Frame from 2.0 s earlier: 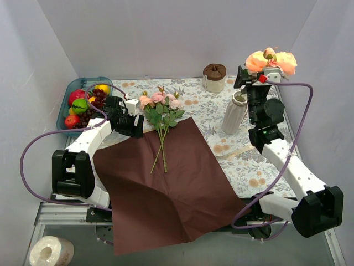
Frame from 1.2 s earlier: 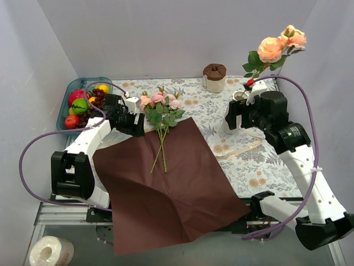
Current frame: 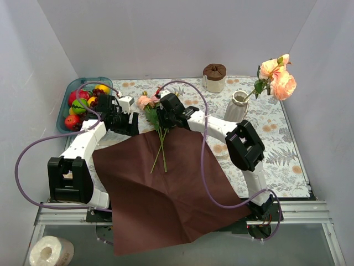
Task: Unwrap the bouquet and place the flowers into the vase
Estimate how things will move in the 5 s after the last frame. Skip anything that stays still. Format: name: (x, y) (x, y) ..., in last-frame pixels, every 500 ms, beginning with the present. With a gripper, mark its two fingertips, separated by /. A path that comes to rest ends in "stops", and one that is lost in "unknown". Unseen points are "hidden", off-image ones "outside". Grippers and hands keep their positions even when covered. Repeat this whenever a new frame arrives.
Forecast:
large peach rose stem with bud: (267, 86) (267, 85) (267, 85) (267, 85) (267, 85) (267, 85) (267, 85) (270, 85) (273, 84) stops
pale pink rose stem: (168, 123) (168, 123) (169, 123) (169, 122) (171, 102) (215, 52) (229, 37) (225, 44) (228, 47) (228, 51) (230, 62)
deeper pink rose stem: (160, 122) (160, 122) (160, 122) (154, 123) (152, 126) stops
orange-peach rose stem: (153, 124) (153, 124) (153, 124) (151, 130) (146, 134) stops
robot's right gripper: (160, 124)/(164, 123) (163, 129)/(172, 127) (165, 130)/(171, 128) (172, 126)/(172, 126) (176, 113)/(176, 113) (204, 57)/(204, 57) (230, 28)/(230, 28) (225, 45)/(225, 45) (228, 49)/(228, 49) (230, 53)/(233, 53) (232, 62)/(256, 62)

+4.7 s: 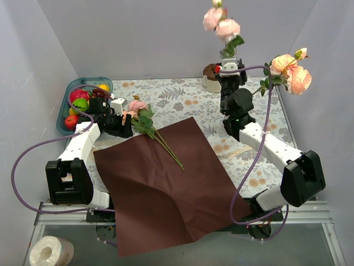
pale pink rose stem: (228, 53) (233, 70) (235, 76) stops
robot's right gripper: (227, 60)/(242, 59) (227, 60)/(253, 60) (168, 71)/(191, 55) (154, 127)/(162, 116) (157, 133)/(165, 124) (159, 136)/(165, 129) (159, 134)/(166, 127) (161, 136)/(167, 129) (159, 132)/(166, 125) (158, 135)/(165, 128) (158, 136)/(163, 130)

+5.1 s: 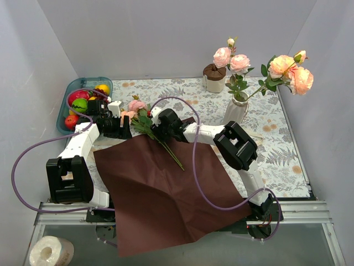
deeper pink rose stem: (151, 127) (151, 122) (164, 107) (196, 75) (229, 43) (238, 40) (240, 45) (240, 48) (244, 46) (244, 44) (243, 52)
robot's left gripper: (119, 135)/(131, 137) (119, 135)/(131, 137) (116, 134)/(129, 136) (117, 132)/(129, 134) stops
robot's right gripper: (158, 137)/(163, 131) (159, 133)/(160, 133) (165, 111)/(165, 111) (201, 48)/(202, 47) (231, 38)/(232, 38) (243, 51)/(244, 51) (243, 55)/(244, 55) (238, 63)/(238, 63) (243, 57)/(243, 57) (245, 54)/(246, 53) (244, 64)/(244, 64)

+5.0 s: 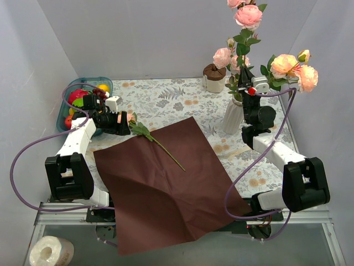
deeper pink rose stem: (243, 52) (235, 66) (232, 69) stops
orange-peach rose stem: (145, 135) (145, 135) (145, 135) (145, 135) (145, 135) (145, 135) (145, 135) (145, 135) (150, 97) (203, 48) (239, 42)
robot's left gripper: (118, 131)/(130, 133) (118, 130)/(130, 132) (118, 126)/(131, 128) (109, 111)/(126, 112) (99, 109)/(117, 109) (95, 110)/(115, 108) (97, 113)/(116, 112) (97, 112)/(116, 113) (97, 108)/(116, 110) (104, 116)/(121, 118) (104, 114)/(121, 116)
robot's right gripper: (244, 64)/(244, 64) (237, 67)/(257, 64) (182, 86)/(202, 74) (153, 146)/(166, 131) (150, 149)/(158, 138) (155, 144)/(163, 135) (151, 143)/(158, 135) (155, 140)/(155, 140) (158, 114)/(158, 114) (197, 44)/(197, 44) (242, 50)/(242, 50)

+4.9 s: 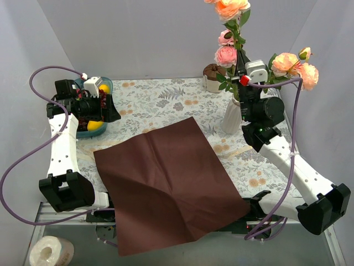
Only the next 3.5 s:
orange-peach rose stem: (236, 42) (257, 42) (249, 49) (241, 55) (234, 63) (232, 71) (231, 80) (229, 88)
robot's left gripper: (104, 115)/(121, 116) (104, 114)/(121, 116) (106, 116)/(122, 117) (105, 116)/(121, 118) (104, 116)/(121, 117) (104, 117)/(121, 117) (104, 114)/(120, 115) (114, 123)/(131, 124)
robot's right gripper: (240, 49)/(240, 49) (259, 48)/(259, 48) (254, 57)/(254, 57) (246, 65)/(249, 65) (238, 74)/(262, 73) (232, 80)/(257, 76) (240, 82)/(266, 75) (233, 121)/(233, 121)

